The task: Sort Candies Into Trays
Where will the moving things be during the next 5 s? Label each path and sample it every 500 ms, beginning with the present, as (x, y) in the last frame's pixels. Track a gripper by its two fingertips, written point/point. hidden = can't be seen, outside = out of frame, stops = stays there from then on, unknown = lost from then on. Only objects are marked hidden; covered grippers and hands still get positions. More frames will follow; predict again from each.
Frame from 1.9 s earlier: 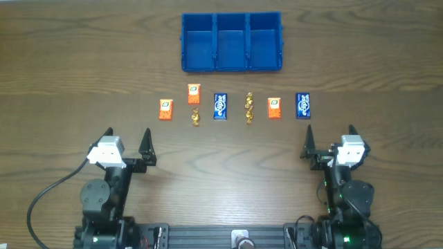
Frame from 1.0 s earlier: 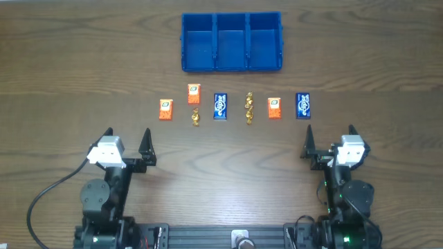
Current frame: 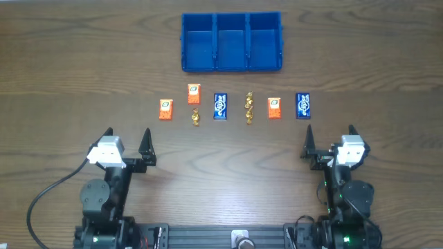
orange Tic Tac box: (165, 109) (165, 109) (165, 109) (165, 109) (165, 109) (165, 109) (165, 109) (165, 109) (165, 110) (166, 109) (171, 76)
robot's left gripper: (118, 120)/(155, 126) (101, 95)/(144, 103) (134, 73)/(169, 75) (157, 87)/(187, 90) (161, 91)/(190, 94) (161, 94)/(190, 97) (164, 93)/(191, 97) (168, 92)/(188, 94) (169, 92)/(186, 94) (173, 93)/(182, 94) (180, 67)/(191, 68)

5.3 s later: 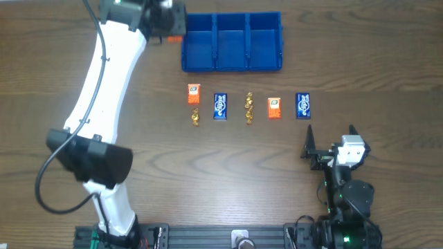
orange Tic Tac box: (175, 31) (195, 41) (199, 38) (201, 45) (203, 50) stops
robot's left gripper: (185, 6)/(198, 6) (207, 23)/(218, 23) (210, 19)/(221, 20) (204, 18)/(224, 19) (200, 7)/(227, 9) (196, 63)/(220, 65) (200, 79)/(221, 80) (200, 83)/(220, 83) (201, 84)/(219, 84) (205, 85)/(214, 85) (207, 49)/(218, 49)

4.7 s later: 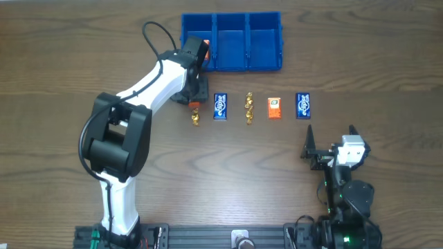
orange Tic Tac box: (195, 97) hidden hidden hidden (190, 55) stops
robot's left gripper: (204, 86)/(214, 86) (206, 10)/(219, 10) (208, 21)/(219, 21) (206, 20)/(217, 20) (202, 19)/(225, 19) (228, 10)/(257, 11) (280, 72)/(307, 74) (282, 96)/(305, 96) (284, 103)/(305, 103) (289, 106)/(300, 106) (289, 104)/(299, 104)

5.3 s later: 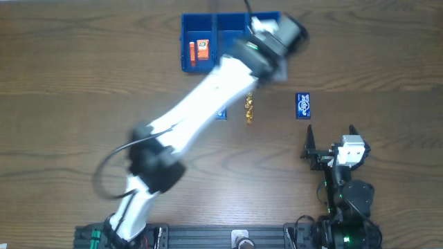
orange Tic Tac box: hidden hidden (202, 38) (202, 42) (203, 52) (204, 57) stops
robot's left gripper: (279, 59)/(292, 59) (216, 8)/(228, 7) (214, 23)/(224, 22) (212, 23)/(223, 23) (202, 22)/(228, 22) outside (65, 44)/(113, 44) (84, 107)/(130, 110) (104, 117)/(144, 121) (108, 120)/(146, 124) (108, 120)/(146, 124)

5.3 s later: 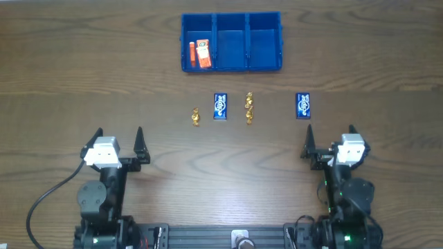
blue Eclipse gum pack: (302, 106) (302, 106) (302, 106) (302, 106) (302, 106) (303, 103) (303, 98) (304, 95) hidden hidden hidden
robot's right gripper: (311, 126)/(348, 125) (315, 92)/(358, 90) (302, 83)/(339, 85) (294, 102)/(326, 105) (289, 107)/(320, 109) (291, 109)/(317, 111) (300, 109)/(308, 110) (300, 82)/(310, 83) (265, 9)/(276, 9) (229, 17)/(240, 17) (231, 27)/(241, 27)

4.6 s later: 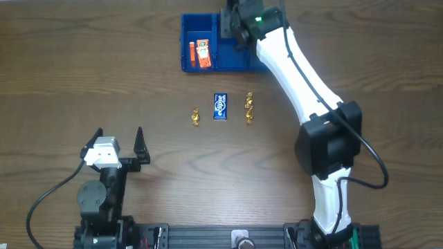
robot's right gripper: (229, 21)/(239, 21) (231, 30)/(240, 30) (229, 31)/(239, 31) (218, 31)/(251, 31) (218, 51)/(254, 50) (206, 97)/(240, 95) (205, 106)/(236, 107) (209, 109)/(239, 110) (209, 107)/(238, 108) (211, 106)/(236, 107) (213, 106)/(233, 106)

